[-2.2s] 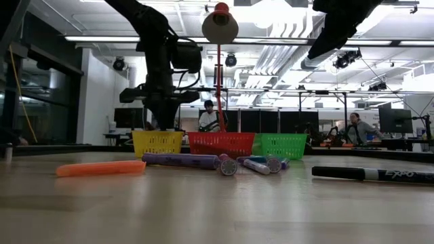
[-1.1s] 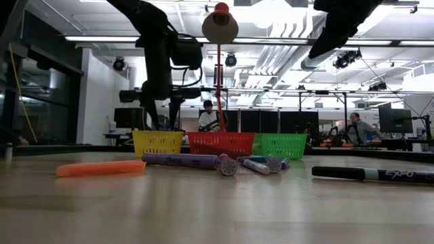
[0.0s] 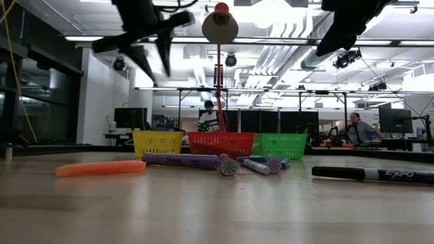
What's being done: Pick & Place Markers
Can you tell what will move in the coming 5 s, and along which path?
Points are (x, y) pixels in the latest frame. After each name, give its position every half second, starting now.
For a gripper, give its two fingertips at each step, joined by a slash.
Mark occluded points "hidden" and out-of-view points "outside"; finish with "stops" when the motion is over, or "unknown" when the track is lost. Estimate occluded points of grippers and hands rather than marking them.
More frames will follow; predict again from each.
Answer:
robot's left gripper: (156, 81)/(169, 77) (194, 62)/(204, 54) (216, 37)/(224, 27) (235, 12)/outside (215, 23)/(216, 8) (158, 21)/(156, 7) (126, 29)/(123, 15) (119, 32)/(116, 18) (118, 31)/(115, 17) (118, 31)/(114, 16) (117, 38)/(113, 24)
robot's right gripper: (317, 50)/(316, 55) (317, 50)/(316, 56) (314, 58)/(313, 63) (305, 51)/(304, 58) (294, 48)/(295, 56) (289, 55)/(290, 63) (325, 65)/(324, 74) (422, 108)/(410, 116) outside outside outside

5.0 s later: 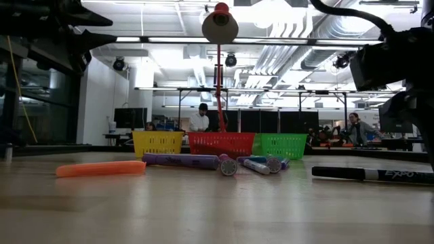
black Expo marker: (377, 175) (377, 175) (375, 168) (372, 159) (333, 115) (256, 60) (221, 24) (218, 15) (217, 9) stops
robot's left gripper: (117, 38)/(113, 24) (117, 39)/(113, 25) (117, 39)/(113, 25) (117, 39)/(113, 25) (117, 39)/(113, 25) (122, 39)/(119, 25) (150, 30)/(149, 17) (193, 18)/outside (215, 6)/outside (222, 6)/outside (222, 0)/outside
robot's right gripper: outside outside outside (431, 170)/(430, 169) (364, 125)/(363, 126) (268, 73)/(268, 74) (226, 36)/(227, 37) (219, 23)/(219, 25) (219, 17)/(219, 18) (219, 10)/(219, 12) (221, 12)/(221, 13)

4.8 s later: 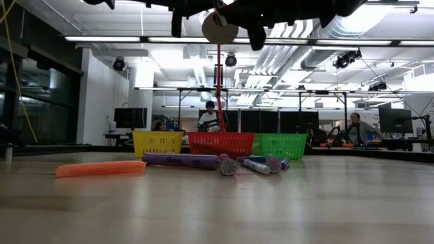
black Expo marker: (218, 7) (218, 7) (214, 12) (194, 28) (174, 36) (161, 60) (158, 94) (161, 119) (158, 123) stops
robot's left gripper: (223, 1)/outside (222, 0)/outside (218, 7)/(219, 5) (197, 26)/(199, 24) (180, 35)/(181, 33) (169, 73)/(172, 72) (161, 106)/(163, 105) (163, 128)/(165, 127) (157, 129)/(159, 128) (155, 129)/(159, 128) (159, 128)/(163, 127)
robot's right gripper: (220, 12)/(220, 13) (222, 11)/(222, 14) (240, 14)/(237, 26) (270, 28)/(269, 37) (278, 37)/(277, 46) (279, 38)/(278, 46) (279, 38)/(278, 46) stops

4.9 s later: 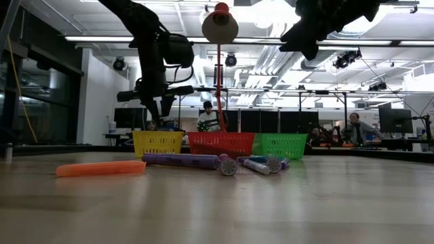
robot's left gripper: (160, 128)/(164, 127) (155, 132)/(160, 131) (155, 132)/(159, 131) (154, 132)/(162, 131) (152, 132)/(164, 130) (164, 123)/(175, 121) (158, 91)/(169, 89) (125, 65)/(137, 62) (113, 65)/(123, 58) (102, 55)/(109, 44) (100, 64)/(102, 49)
robot's right gripper: (281, 41)/(279, 49) (281, 41)/(279, 49) (280, 41)/(279, 49) (280, 41)/(279, 49) (280, 41)/(279, 49) (282, 43)/(281, 51) (293, 53)/(290, 60) (302, 73)/(294, 79) (284, 114)/(274, 115) (265, 135)/(257, 133) (267, 150)/(259, 147)

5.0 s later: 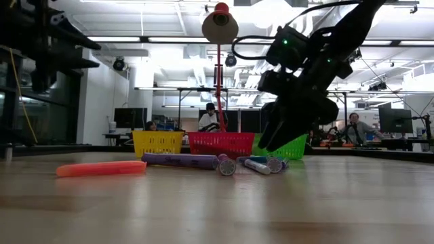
magenta highlighter: (272, 163) (272, 163) (272, 163) (272, 163) (272, 163) (272, 163) (272, 163) (272, 163) (268, 164) (255, 164) (262, 164)
white-barrelled marker: (255, 166) (255, 166) (255, 166) (255, 166) (255, 166) (255, 166) (255, 166) (255, 166) (253, 166) (241, 167) (239, 167)
robot's left gripper: (100, 64)/(102, 49) (99, 75)/(98, 59) (99, 77)/(99, 61) (99, 77)/(99, 61) (99, 77)/(99, 61) (99, 77)/(99, 61) (98, 76)/(97, 60) (97, 75)/(96, 58) stops
robot's right gripper: (267, 150)/(259, 147) (265, 154)/(258, 151) (266, 166)/(257, 161) (266, 166)/(257, 160) (267, 160)/(260, 153) (256, 141)/(256, 141) (259, 149)/(259, 149) (264, 163)/(264, 163) (268, 164)/(268, 164) (265, 159)/(265, 159) (261, 135)/(261, 135)

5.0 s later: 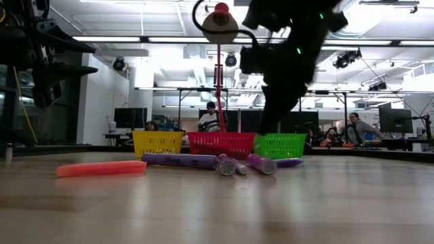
teal highlighter: (262, 161) (266, 161) (266, 161) (269, 161) (271, 162) (274, 162) (277, 147) (280, 131) (282, 119) (282, 116) (281, 113)
slim purple highlighter: (285, 163) (284, 164) (284, 164) (286, 164) (289, 164) (291, 163) (297, 163) (303, 163) (309, 163) stops
robot's left gripper: (96, 74)/(95, 57) (93, 72)/(90, 54) (90, 70)/(86, 51) (85, 68)/(80, 48) (85, 68)/(80, 48) (85, 68)/(80, 48) (85, 68)/(80, 48) (85, 68)/(80, 48) (85, 68)/(81, 48) (90, 70)/(87, 52) (93, 71)/(91, 53)
robot's right gripper: (261, 135)/(261, 135) (259, 120)/(261, 122) (250, 144)/(263, 150) (247, 148)/(259, 151) (258, 175)/(268, 174) (265, 178)/(270, 177) (268, 178)/(270, 178) (265, 151)/(267, 151) (269, 115)/(271, 116) (271, 97)/(273, 97) (273, 114)/(274, 114)

